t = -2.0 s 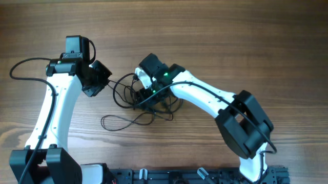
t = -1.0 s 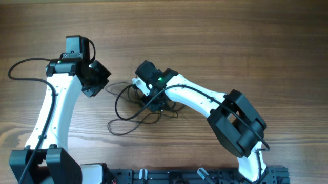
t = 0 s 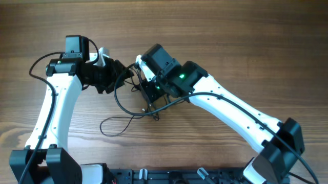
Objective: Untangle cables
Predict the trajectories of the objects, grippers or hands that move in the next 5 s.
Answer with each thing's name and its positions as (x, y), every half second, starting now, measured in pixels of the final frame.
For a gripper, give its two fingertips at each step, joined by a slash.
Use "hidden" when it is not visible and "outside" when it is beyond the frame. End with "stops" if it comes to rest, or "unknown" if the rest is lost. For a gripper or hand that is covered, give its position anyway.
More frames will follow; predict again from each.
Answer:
thin black cable: (137, 109) (137, 108) (142, 105) (158, 97) (185, 87) (182, 94) (175, 112) (174, 117) (174, 118) (176, 110) (178, 104)
thick dark grey cable: (150, 94) (150, 93) (149, 91) (150, 85) (153, 82) (152, 83) (144, 90) (140, 91) stops
wavy black cable: (149, 97) (149, 96) (149, 94) (153, 87) (158, 81) (159, 81) (151, 85) stops
robot's left gripper: (124, 82)/(133, 74) (131, 82)/(139, 75) (133, 79)/(133, 79) (119, 83)/(119, 83) (116, 85)/(116, 85) (104, 88)/(104, 88) (110, 85)/(110, 84) (102, 91)/(116, 76) stops
robot's right gripper: (144, 90)/(145, 90) (147, 87)/(147, 86) (138, 90)/(139, 90) (160, 74)/(161, 74) (192, 65)/(193, 65) (209, 64)/(214, 66) (175, 70)/(194, 71) (154, 101)/(173, 99) (147, 115)/(163, 112) (151, 99)/(152, 99) (211, 48)/(215, 49)

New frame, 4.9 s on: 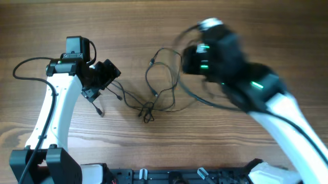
thin black cable: (177, 103) (183, 106) (183, 106) (184, 106) (181, 102) (174, 92) (176, 95) (176, 94) (177, 92) (181, 94) (216, 87)
thick dark grey cable: (139, 90) (139, 90) (139, 90) (140, 90) (142, 89) (152, 88) (158, 91) (158, 91) (159, 91) (156, 91) (155, 85)
wavy black cable: (150, 86) (150, 86) (150, 86) (150, 86) (154, 85) (162, 85) (163, 92) (162, 93) (161, 92) (159, 92) (160, 87)
robot's left gripper: (100, 92)/(118, 75) (100, 92)/(118, 75) (100, 93)/(118, 75) (100, 93)/(118, 75) (101, 91)/(117, 76) (101, 91)/(117, 76) (125, 86)/(139, 73) (134, 86)/(149, 80) (146, 84)/(159, 83) (146, 82)/(146, 82) (123, 84)/(123, 84)
robot's right gripper: (187, 51)/(187, 51) (226, 54)/(251, 64) (153, 100)/(174, 97) (147, 120)/(155, 117) (155, 112)/(156, 112) (167, 66)/(167, 66) (155, 75)/(155, 75) (165, 63)/(166, 63) (159, 68)/(160, 69) (156, 74)/(157, 74) (229, 74)/(229, 74)

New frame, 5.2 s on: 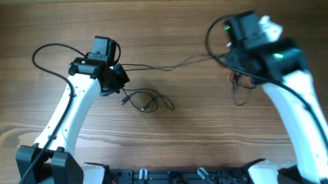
thin black cable: (238, 82) (222, 91) (215, 94) (215, 94) (215, 94) (216, 94) (229, 89) (235, 88) (242, 88) stops
thick dark grey cable: (156, 81) (139, 87) (138, 89) (141, 89) (141, 89) (141, 89) (138, 86) (133, 86) (129, 86) (130, 89) (133, 92)
wavy black cable: (161, 84) (142, 87) (139, 88) (141, 87) (141, 87) (141, 87) (140, 89) (136, 87) (132, 85) (133, 86) (135, 87)
robot's left gripper: (118, 84)/(119, 84) (93, 88)/(93, 88) (108, 80)/(108, 80) (111, 81)/(112, 81) (111, 81)/(111, 81) (111, 81)/(111, 81) (105, 84)/(105, 84) (92, 86)/(92, 86) (95, 85)/(95, 85) (118, 74)/(122, 71) (129, 87)/(151, 82)
robot's right gripper: (247, 56)/(247, 56) (283, 45)/(286, 48) (220, 52)/(235, 55) (177, 88)/(197, 87) (172, 102)/(189, 101) (183, 105)/(186, 106) (206, 89)/(206, 89) (287, 58)/(288, 59) (257, 49)/(281, 62) (207, 56)/(230, 62) (197, 62)/(220, 66)

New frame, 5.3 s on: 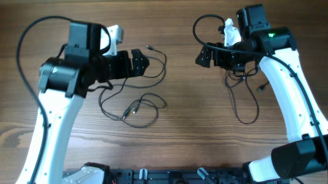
thick dark grey cable: (134, 94) (134, 94) (134, 94) (134, 94) (134, 94) (134, 94) (134, 93) (130, 86) (121, 68) (108, 45) (105, 34)
robot's left gripper: (122, 66)/(147, 62) (95, 86)/(121, 73) (67, 93)/(89, 76) (79, 101)/(101, 87) (88, 104)/(107, 91) (91, 103)/(106, 93) (98, 99)/(100, 97) (100, 93)/(100, 93) (100, 54)/(100, 54) (76, 21)/(76, 21) outside
robot's right gripper: (197, 61)/(219, 65) (195, 61)/(218, 66) (195, 53)/(218, 57) (195, 46)/(218, 49) stops

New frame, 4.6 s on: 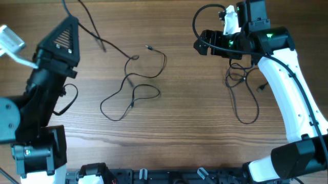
thick dark grey cable: (106, 40) (104, 32) (104, 23) (101, 14) (98, 18) (127, 7) (113, 9) (80, 24) stops
robot's left gripper: (71, 16)/(71, 16) outside outside outside outside outside outside (2, 10)/(3, 9) outside/(7, 8) (28, 35)/(40, 28) (35, 41)/(42, 37)

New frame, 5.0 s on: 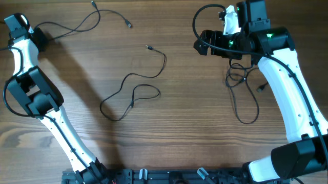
thick dark grey cable: (80, 24) (82, 26) (73, 25) (65, 25) (61, 25) stops
robot's left gripper: (35, 41)/(42, 37) (35, 38)/(35, 38) outside outside/(14, 15) (37, 20)/(57, 6) (107, 52)/(130, 41) (102, 57)/(129, 47) (87, 91)/(111, 79) (98, 114)/(112, 102) (106, 118)/(116, 110) (108, 110)/(108, 110)

